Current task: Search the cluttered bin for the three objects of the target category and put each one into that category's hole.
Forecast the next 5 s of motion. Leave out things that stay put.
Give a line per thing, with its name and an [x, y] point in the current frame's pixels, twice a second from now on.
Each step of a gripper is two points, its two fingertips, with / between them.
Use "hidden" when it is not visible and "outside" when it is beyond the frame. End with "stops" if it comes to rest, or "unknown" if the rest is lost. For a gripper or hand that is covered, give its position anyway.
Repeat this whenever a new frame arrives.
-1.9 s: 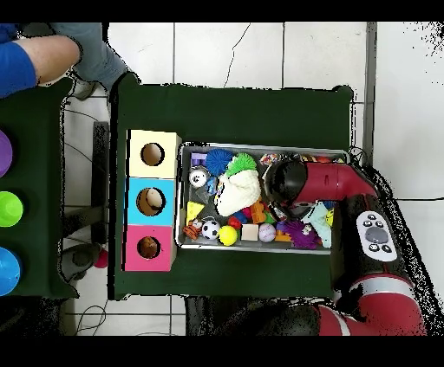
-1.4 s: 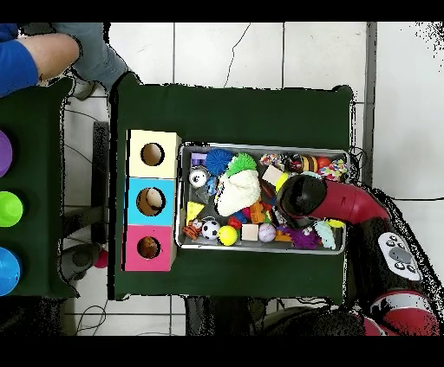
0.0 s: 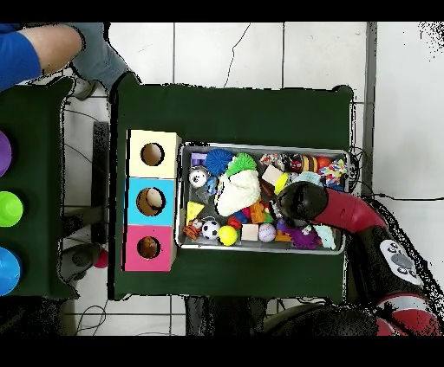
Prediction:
yellow plush toy: [280, 210] [264, 210] [247, 209] [233, 207] [206, 215] [178, 226] hidden hidden hidden hidden hidden
gripper: [280, 208]/[281, 207] [274, 209]/[275, 209] [257, 212]/[257, 212] [242, 206]/[243, 206] [219, 216]/[220, 216] [187, 226]/[188, 226] [177, 234]/[178, 234] [175, 246]/[176, 246] [169, 268]/[170, 268] [171, 265]/[171, 265] [174, 238]/[175, 238]

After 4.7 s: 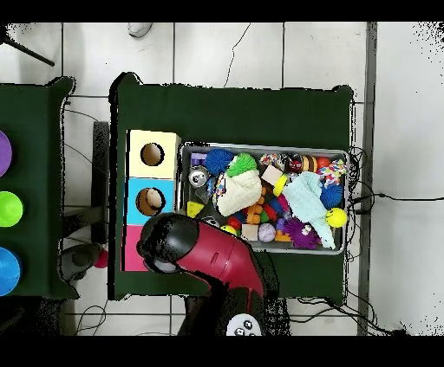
gripper: [173, 247]/[174, 248] [173, 235]/[173, 236] [172, 234]/[173, 235] [172, 236]/[172, 236] [170, 238]/[171, 238] [166, 237]/[166, 238] [152, 242]/[153, 243] [149, 257]/[149, 257] [150, 257]/[151, 257] [145, 254]/[158, 261] [148, 255]/[161, 261]

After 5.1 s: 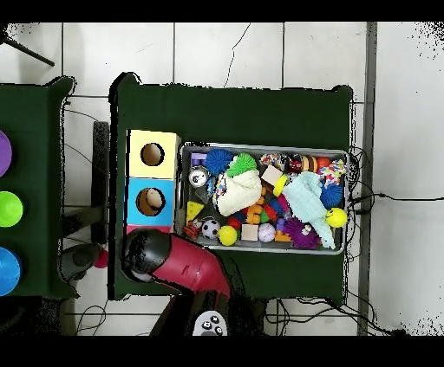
gripper: [151, 253]/[164, 259] [164, 246]/[178, 251] [172, 240]/[186, 246] [176, 239]/[189, 244] [176, 239]/[189, 244] [188, 237]/[201, 242] [205, 235]/[218, 240] [208, 230]/[220, 235] [204, 219]/[216, 224] [197, 218]/[209, 223] [193, 221]/[204, 226]

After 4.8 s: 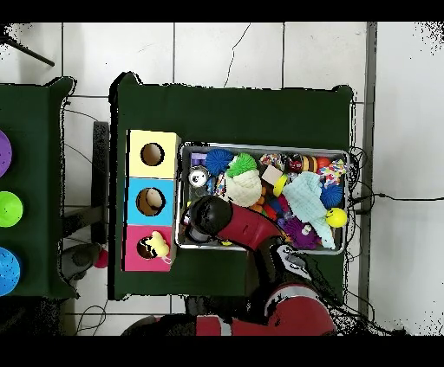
orange tiger toy: hidden hidden hidden hidden hidden hidden hidden hidden [207, 236] [201, 235] [187, 235]
gripper: [193, 221]/[204, 226] [193, 221]/[204, 226] [192, 221]/[204, 226] [191, 226]/[203, 230] [196, 230]/[207, 235] [199, 228]/[209, 233] [204, 230]/[205, 230] [211, 230]/[212, 231] [214, 237]/[215, 238] [211, 234]/[212, 234] [189, 228]/[190, 228]

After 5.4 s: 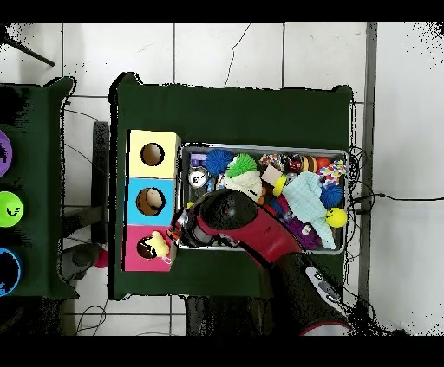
yellow plush toy: [157, 244] [157, 244] [157, 244] [157, 244] [157, 244] [157, 244] [156, 245] [154, 246] [152, 246] [149, 247] [147, 248]
orange tiger toy: [174, 235] [173, 242] [173, 243] [170, 246] [168, 247] [170, 245] [169, 243] [166, 243] [165, 243] [160, 243] [155, 245]
gripper: [179, 232]/[180, 233] [178, 240]/[179, 241] [179, 241]/[180, 242] [176, 244]/[177, 245] [175, 246]/[176, 247] [176, 242]/[177, 243] [173, 241]/[174, 241] [171, 241]/[172, 242] [169, 241]/[170, 242] [168, 241]/[169, 241] [162, 245]/[163, 245]

